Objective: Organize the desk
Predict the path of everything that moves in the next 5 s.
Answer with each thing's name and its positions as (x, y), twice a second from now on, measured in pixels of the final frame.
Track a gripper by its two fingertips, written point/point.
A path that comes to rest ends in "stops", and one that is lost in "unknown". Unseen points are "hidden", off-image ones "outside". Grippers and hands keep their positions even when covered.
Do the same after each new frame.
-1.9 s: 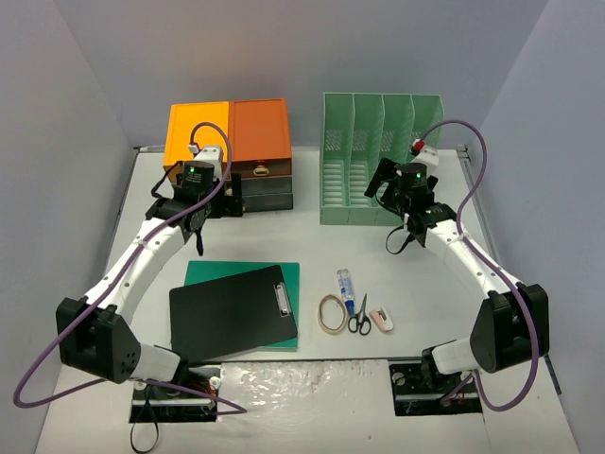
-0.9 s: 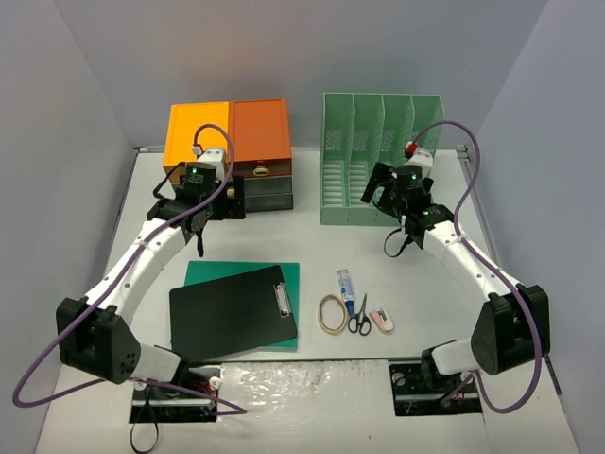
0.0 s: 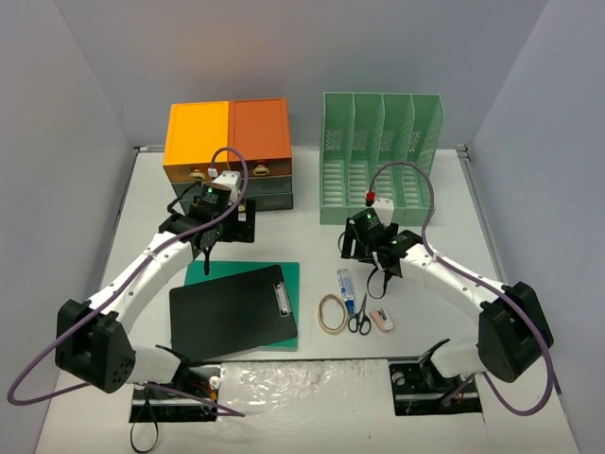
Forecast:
left gripper: (198, 197)/(251, 200) (193, 199)/(248, 202) (175, 190)/(233, 190) (150, 154)/(210, 148) (147, 134)/(203, 125) (148, 123)/(201, 114) (158, 121)/(209, 117) (164, 120)/(215, 118) stops
right gripper: (350, 219)/(395, 224) (333, 218)/(378, 221) (297, 190)/(343, 188) (274, 171)/(321, 165) (269, 170)/(315, 163) (263, 172)/(308, 164) (255, 153)/(302, 149) (249, 151)/(294, 149) (245, 153)/(288, 151) (244, 160)/(283, 156) (253, 164)/(270, 161)

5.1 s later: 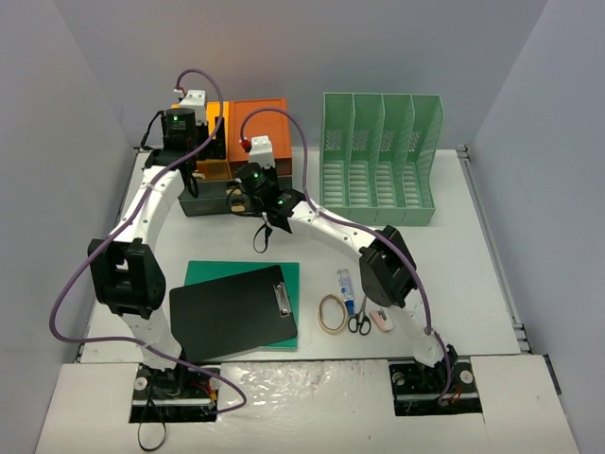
translucent drawer of red box: (261, 168) (261, 168) (261, 168) (261, 168) (261, 167) (262, 165) (262, 164) (262, 164) (262, 165) (263, 180) (264, 187)
right gripper: (255, 165)/(267, 163) (259, 168)/(270, 166) (244, 165)/(286, 157) (238, 153)/(282, 148) (241, 152)/(283, 150) (247, 150)/(283, 150) (248, 151)/(279, 151) (259, 156)/(269, 156) (260, 159)/(268, 159) (261, 178)/(268, 177) (261, 188)/(268, 187)

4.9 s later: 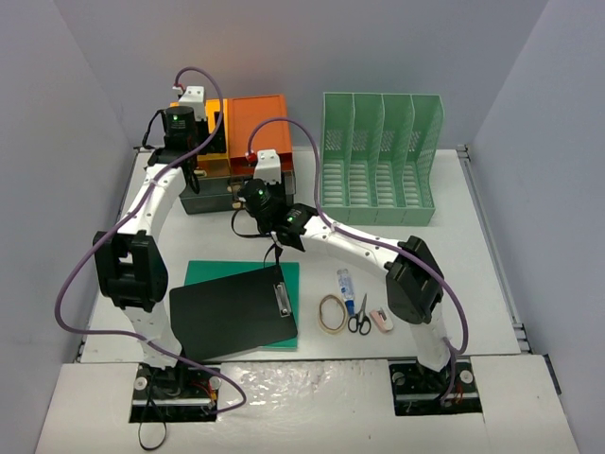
clear glue bottle with blue cap: (346, 291) (346, 291) (346, 291) (346, 291) (346, 291) (346, 291) (346, 291) (346, 291) (344, 291) (341, 291) (327, 262)
right gripper: (261, 187)/(268, 186) (261, 191)/(268, 189) (255, 189)/(276, 187) (234, 204)/(278, 194) (261, 209)/(316, 201) (306, 248)/(353, 249) (323, 271)/(364, 274) (327, 287)/(362, 291) (336, 292)/(354, 293) (336, 292)/(349, 292) (320, 262)/(335, 263)

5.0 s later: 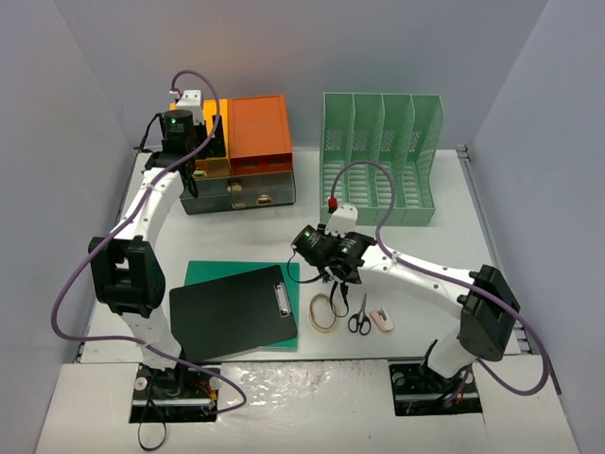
clear glue bottle with blue cap: (326, 260) (302, 213) (281, 191) (274, 172) (272, 175) (274, 171) (270, 178) (268, 176) (264, 177) (261, 182) (259, 193)
right gripper: (320, 260)/(334, 261) (295, 213)/(310, 211) (275, 190)/(290, 186) (267, 175)/(281, 169) (266, 178)/(278, 170) (268, 174)/(280, 166) (265, 181)/(276, 172) (263, 180)/(274, 170) (259, 181)/(269, 171) (254, 186)/(275, 174) (251, 192)/(295, 178)

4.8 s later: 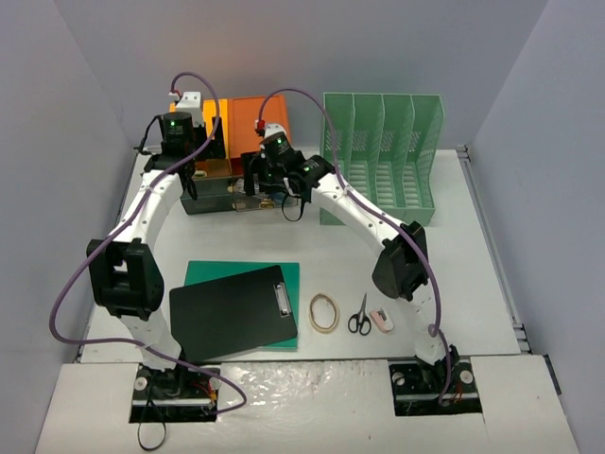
translucent drawer of red box: (265, 191) (265, 191) (265, 191) (265, 191) (265, 190) (264, 183) (263, 167) (263, 162) stops
right gripper: (249, 194)/(291, 180) (257, 187)/(304, 174) (251, 187)/(298, 174) (245, 187)/(291, 174) (240, 190)/(284, 180) (237, 186)/(279, 177) (242, 159)/(284, 153) (239, 153)/(281, 147) (240, 158)/(283, 150) (238, 134)/(286, 128) (242, 120)/(290, 116)

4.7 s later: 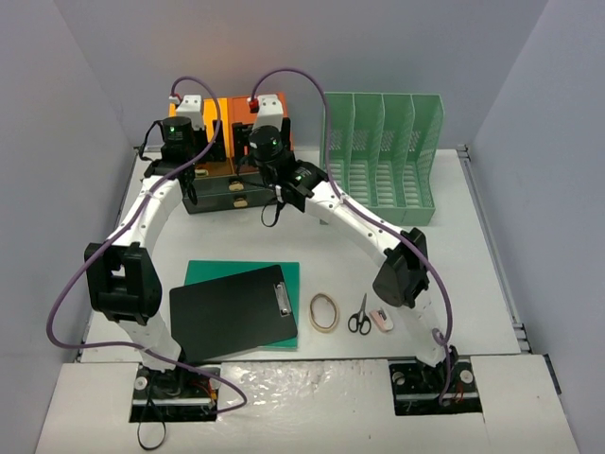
translucent drawer of yellow box: (199, 168) (199, 168) (199, 168) (199, 168) (199, 168) (199, 168) (199, 168) (199, 168) (199, 168) (198, 170) (195, 181)
left gripper: (165, 122)/(216, 120) (161, 126)/(213, 123) (156, 130)/(210, 126) (156, 149)/(211, 146) (166, 176)/(217, 175) (169, 176)/(221, 176) (172, 159)/(222, 159) (175, 148)/(222, 149) (184, 151)/(213, 151) (194, 154)/(203, 154) (190, 167)/(199, 167)
right gripper: (237, 123)/(286, 117) (247, 118)/(294, 114) (256, 113)/(301, 111) (262, 110)/(305, 110) stops

